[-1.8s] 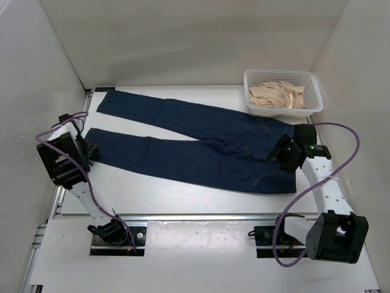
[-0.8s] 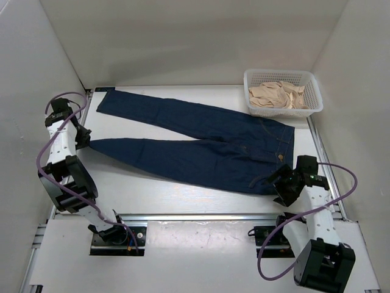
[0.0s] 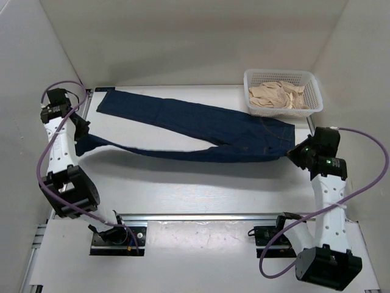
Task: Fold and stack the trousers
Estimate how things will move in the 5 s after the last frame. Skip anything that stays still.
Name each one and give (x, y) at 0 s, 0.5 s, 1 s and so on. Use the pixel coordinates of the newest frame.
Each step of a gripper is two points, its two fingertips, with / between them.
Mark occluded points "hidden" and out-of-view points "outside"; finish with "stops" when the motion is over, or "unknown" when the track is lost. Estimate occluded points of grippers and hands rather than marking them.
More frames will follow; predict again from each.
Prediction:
dark blue denim trousers: (201, 130) (206, 139) (213, 144) (217, 144) (218, 143) (217, 143) (217, 143) (217, 141) (217, 136) (216, 135) (208, 148)
robot's left gripper: (85, 134)/(85, 134) (76, 133)/(76, 133) (89, 107)/(89, 107) (112, 100)/(112, 100) (118, 94)/(118, 94) (98, 91)/(111, 81) (102, 110)/(111, 103) (120, 120)/(129, 113) (127, 112)/(127, 112) (124, 110)/(124, 110) (113, 118)/(113, 118)
robot's right gripper: (288, 154)/(288, 154) (296, 173)/(296, 173) (299, 162)/(299, 162) (296, 147)/(296, 147) (293, 143)/(293, 143) (296, 141)/(309, 157) (277, 162)/(289, 179) (270, 166)/(279, 183) (271, 162)/(278, 175) (283, 154)/(283, 155) (289, 157)/(289, 157)

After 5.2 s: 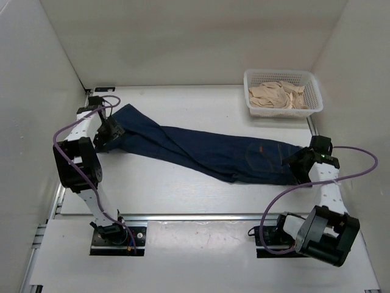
robot's left gripper: (108, 151)/(122, 140) (115, 108)/(116, 107) (142, 114)/(154, 109) (146, 121)/(148, 120) (136, 118)/(136, 118) (129, 141)/(141, 135) (140, 111)/(153, 108) (141, 125)/(153, 124) (144, 123)/(144, 123) (135, 105)/(142, 102) (138, 122)/(150, 119)
robot's right gripper: (284, 166)/(293, 180) (283, 150)/(293, 163) (258, 136)/(267, 141) (257, 137)/(266, 142) (257, 140)/(266, 145) (257, 145)/(267, 149) (257, 146)/(266, 150) (256, 147)/(266, 152) stops

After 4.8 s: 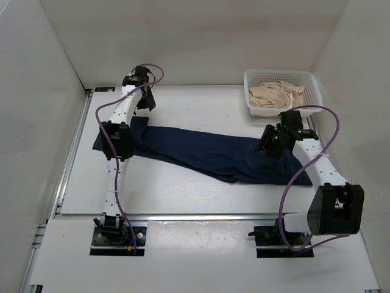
robot's left gripper: (136, 114)/(149, 111) (139, 122)/(147, 121) (144, 117)/(144, 117) (144, 72)/(144, 72) (110, 109)/(111, 108) (81, 117)/(83, 114) (95, 142)/(105, 131) (97, 145)/(107, 135) (100, 141)/(100, 141) (91, 108)/(91, 108) (141, 103)/(141, 103)
robot's right gripper: (255, 150)/(265, 154) (255, 150)/(264, 154) (255, 150)/(263, 154) (256, 149)/(264, 153) (256, 151)/(264, 155) (256, 153)/(264, 157) (257, 156)/(267, 161) (256, 157)/(267, 163) (256, 150)/(267, 155) (259, 149)/(270, 154) (261, 148)/(272, 153)

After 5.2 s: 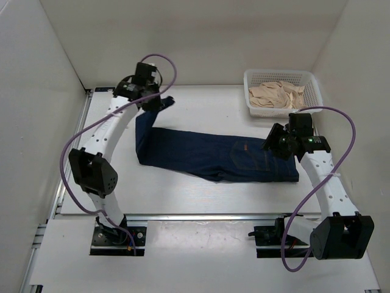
dark blue denim trousers: (211, 154) (216, 155) (218, 156) (218, 156) (218, 156) (218, 156) (217, 156) (190, 147) (173, 141) (185, 146) (192, 150)
robot's left gripper: (158, 107)/(158, 107) (187, 123)/(187, 123) (202, 138)/(209, 137) (171, 132)/(183, 129) (142, 151)/(157, 148) (140, 151)/(154, 147) (152, 148)/(152, 148) (126, 117)/(126, 117) (165, 107)/(165, 107) (206, 133)/(206, 133) (196, 136)/(209, 135)
robot's right gripper: (261, 148)/(272, 153) (261, 149)/(272, 155) (262, 152)/(273, 158) (262, 152)/(273, 158) (261, 152)/(272, 157) (261, 153)/(272, 159) (261, 153)/(271, 159) (261, 153)/(271, 159) (260, 153)/(271, 159) (260, 153)/(271, 159) (255, 157)/(265, 162)

